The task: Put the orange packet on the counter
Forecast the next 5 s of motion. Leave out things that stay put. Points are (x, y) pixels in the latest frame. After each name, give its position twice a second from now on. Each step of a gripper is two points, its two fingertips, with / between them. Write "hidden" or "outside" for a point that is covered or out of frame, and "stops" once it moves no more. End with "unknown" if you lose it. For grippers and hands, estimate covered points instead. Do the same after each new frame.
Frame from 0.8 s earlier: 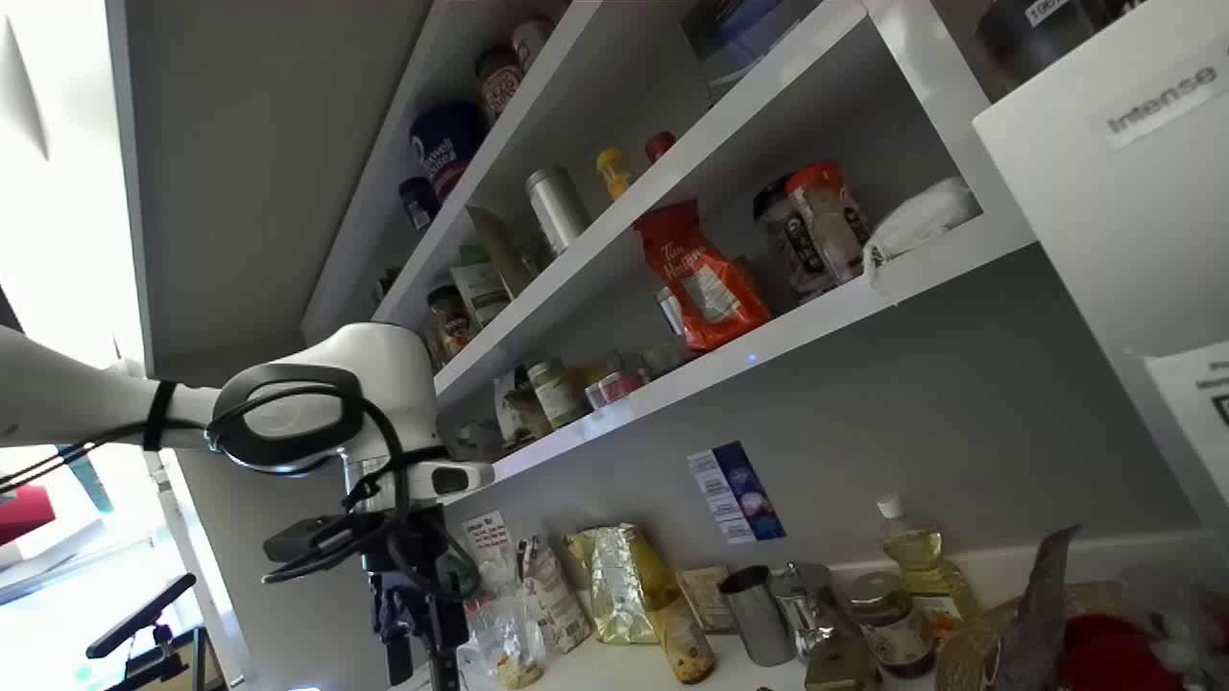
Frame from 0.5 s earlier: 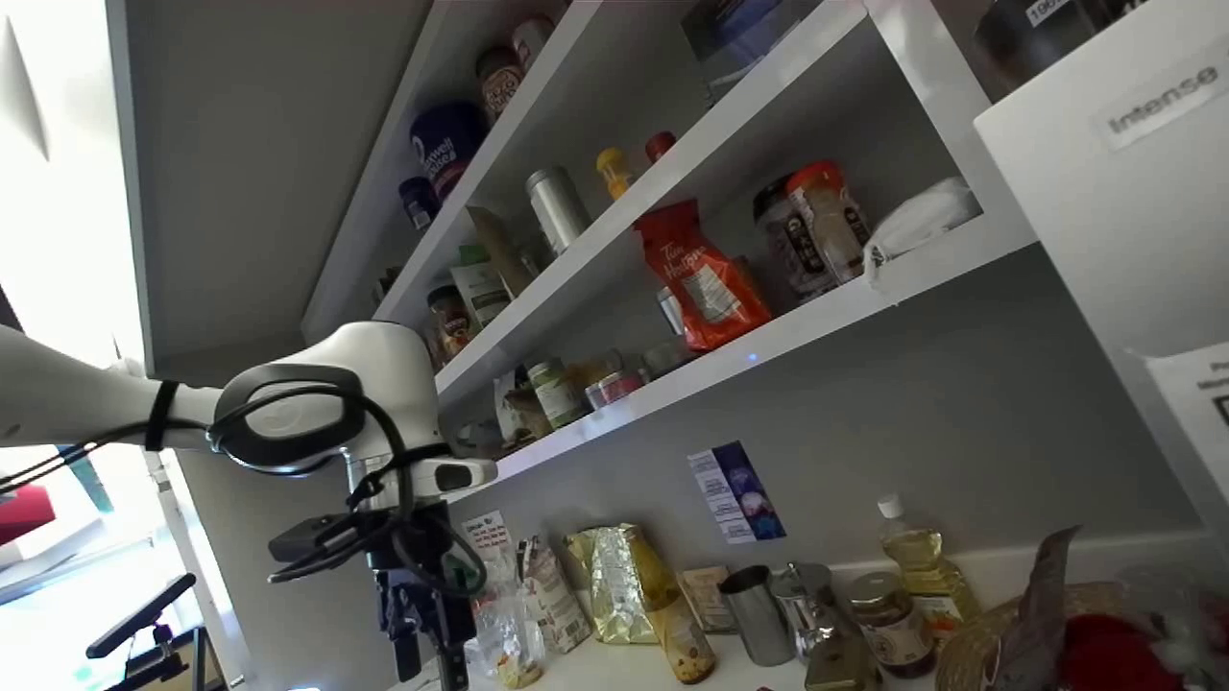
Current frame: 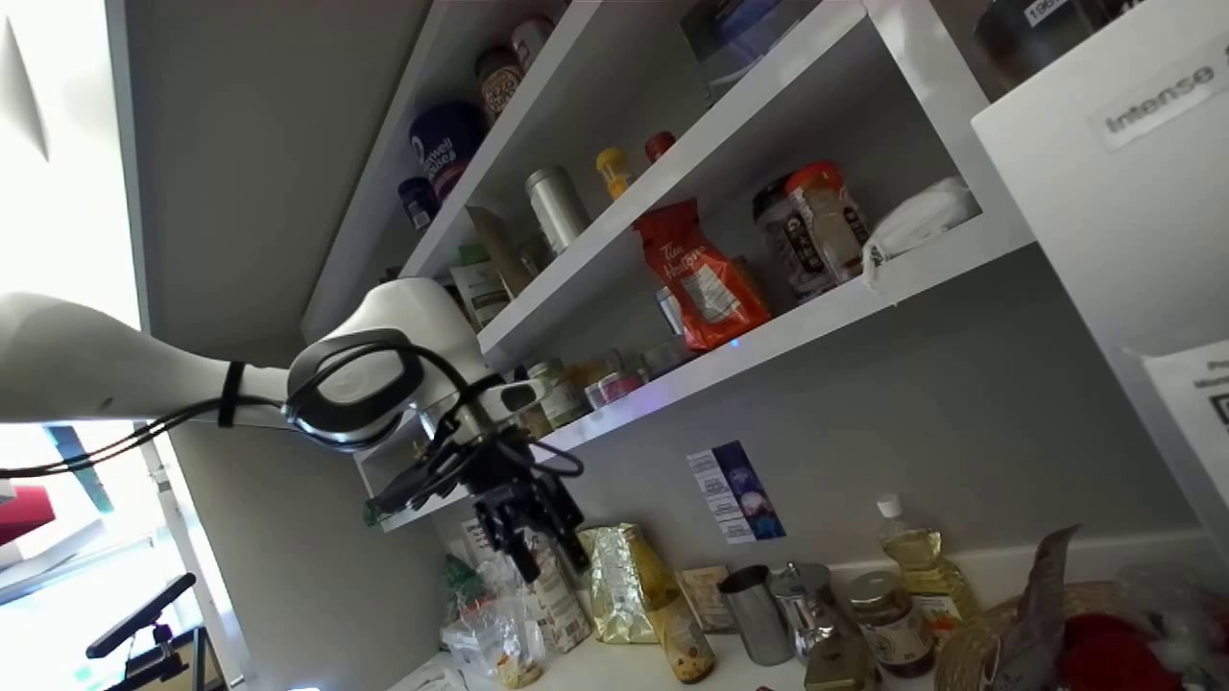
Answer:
orange packet: (699, 278) (699, 278) (699, 278) (699, 278) (699, 278) (698, 280) (696, 282) (636, 354) (552, 479) (468, 619) (416, 687)
gripper: (587, 573)/(541, 582) (634, 415)/(596, 444) (678, 322)/(645, 360) (717, 293)/(684, 334) (708, 290)/(684, 318) (712, 304)/(708, 309) (714, 304)/(713, 305) (642, 354)/(641, 356) (550, 513)/(549, 514) (453, 663)/(451, 664) outside

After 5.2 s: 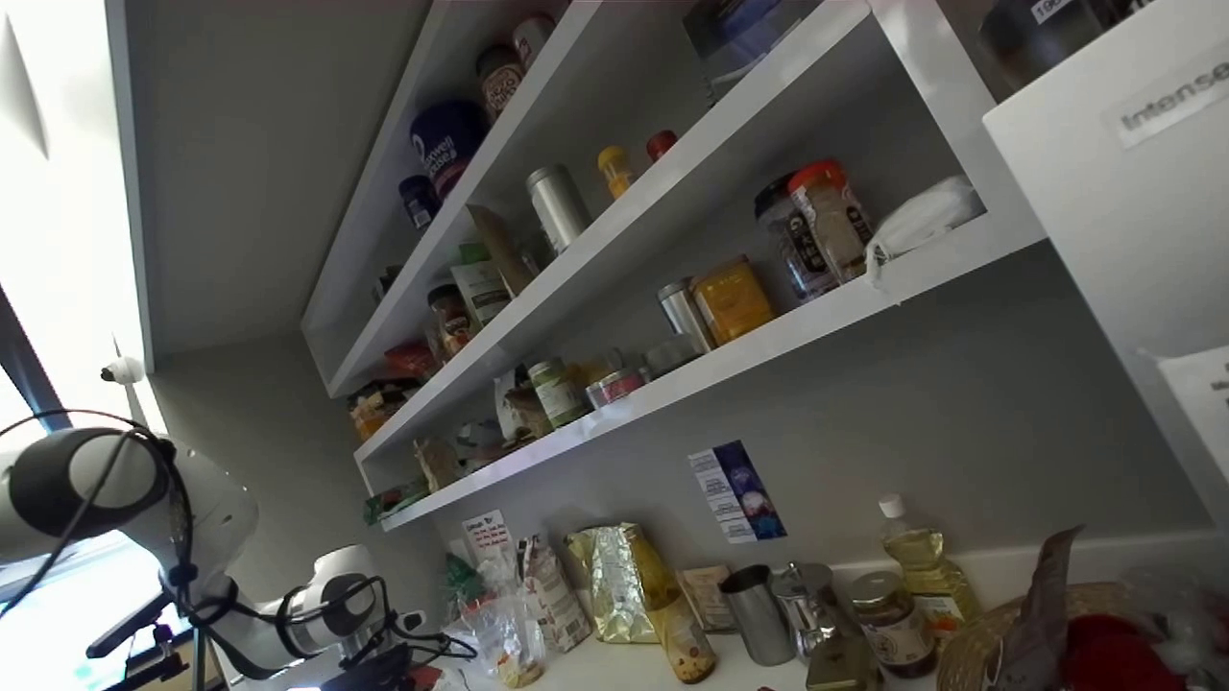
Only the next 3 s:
orange packet: (419, 689) (456, 689) (470, 685) (475, 684) (476, 683) (470, 687) (459, 689)

